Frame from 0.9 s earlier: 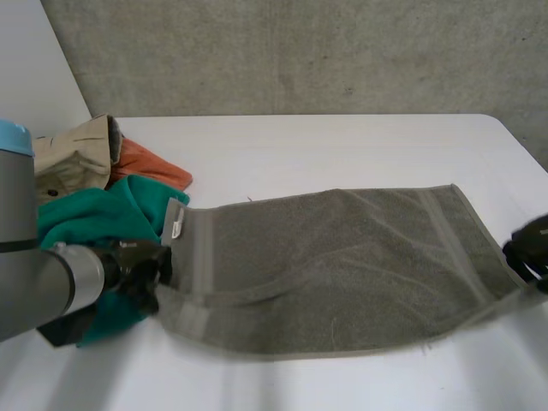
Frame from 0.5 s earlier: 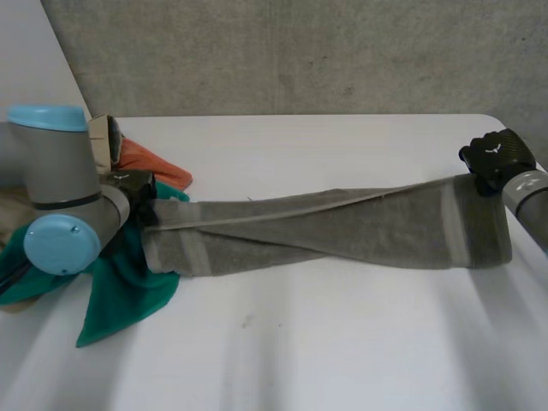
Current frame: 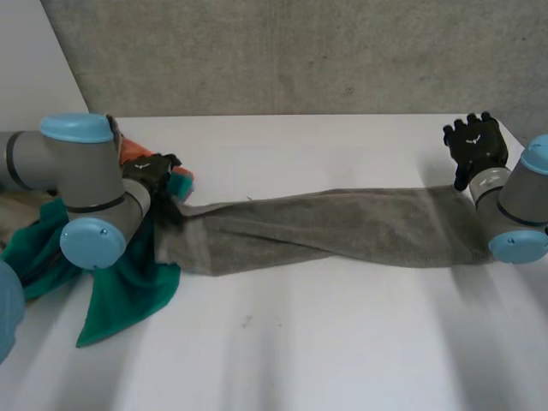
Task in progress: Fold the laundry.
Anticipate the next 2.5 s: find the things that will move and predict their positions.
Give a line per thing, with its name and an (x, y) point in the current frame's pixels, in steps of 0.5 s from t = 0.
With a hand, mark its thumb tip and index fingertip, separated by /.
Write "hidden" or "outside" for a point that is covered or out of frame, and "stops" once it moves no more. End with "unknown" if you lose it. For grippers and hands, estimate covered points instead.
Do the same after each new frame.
gray towel: (332, 229) (332, 229) (328, 230) (323, 230) (318, 235) (315, 243)
left black robot hand: (180, 222)/(180, 163) (169, 246)/(188, 177) (168, 247)/(183, 175) (167, 248)/(178, 173) (177, 241)/(188, 161) (193, 228)/(207, 145)
right black robot hand: (458, 187)/(446, 140) (470, 245)/(442, 188) (404, 238)/(381, 195) (338, 232)/(319, 202) (316, 225)/(292, 179) (342, 221)/(306, 140)

